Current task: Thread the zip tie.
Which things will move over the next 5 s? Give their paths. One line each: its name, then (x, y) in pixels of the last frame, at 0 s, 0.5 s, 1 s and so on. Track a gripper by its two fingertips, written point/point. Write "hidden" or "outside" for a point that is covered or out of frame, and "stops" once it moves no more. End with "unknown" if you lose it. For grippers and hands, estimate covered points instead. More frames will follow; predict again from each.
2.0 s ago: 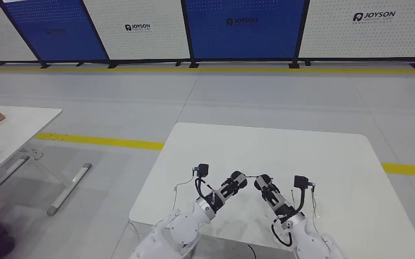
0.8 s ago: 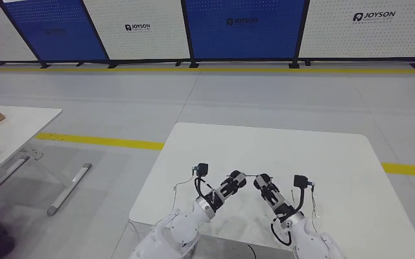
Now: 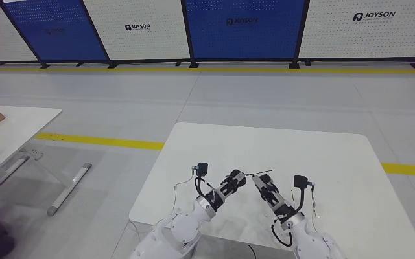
robot's left gripper: (244, 172)/(244, 172) (242, 168)/(242, 168) (242, 167)/(242, 167) (244, 168)/(244, 168) (245, 167)/(245, 167) (247, 169)/(247, 169) (248, 171)/(249, 171) (249, 171)/(249, 171) (250, 172)/(250, 171) stops
robot's right gripper: (252, 176)/(258, 177) (256, 178)/(268, 181) (253, 181)/(274, 179) (254, 178)/(277, 176) (250, 178)/(275, 176) (247, 175)/(264, 174) (247, 177)/(258, 175) (247, 176)/(258, 174) (251, 174)/(255, 174) (252, 174)/(252, 173) (249, 176)/(249, 176)

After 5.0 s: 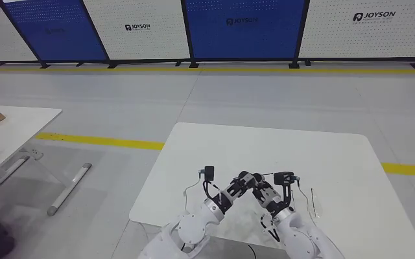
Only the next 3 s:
black zip tie: (246, 177) (248, 178) (249, 179) (242, 175) (228, 170) (215, 165) (206, 163)
black zip tie: (260, 175) (255, 177) (250, 179) (244, 174) (232, 168) (219, 162) (209, 159)
robot's left gripper: (253, 173)/(253, 173) (255, 174)/(255, 174) (258, 178)/(258, 178) (248, 168)/(248, 168) (226, 157)/(226, 157) (223, 156)/(223, 156) (210, 153)/(210, 153)
robot's right gripper: (249, 176)/(249, 176) (248, 177)/(249, 177) (249, 177)/(249, 177) (252, 173)/(262, 172) (309, 167)/(317, 175) (331, 168)/(330, 178) (368, 169)/(362, 184)

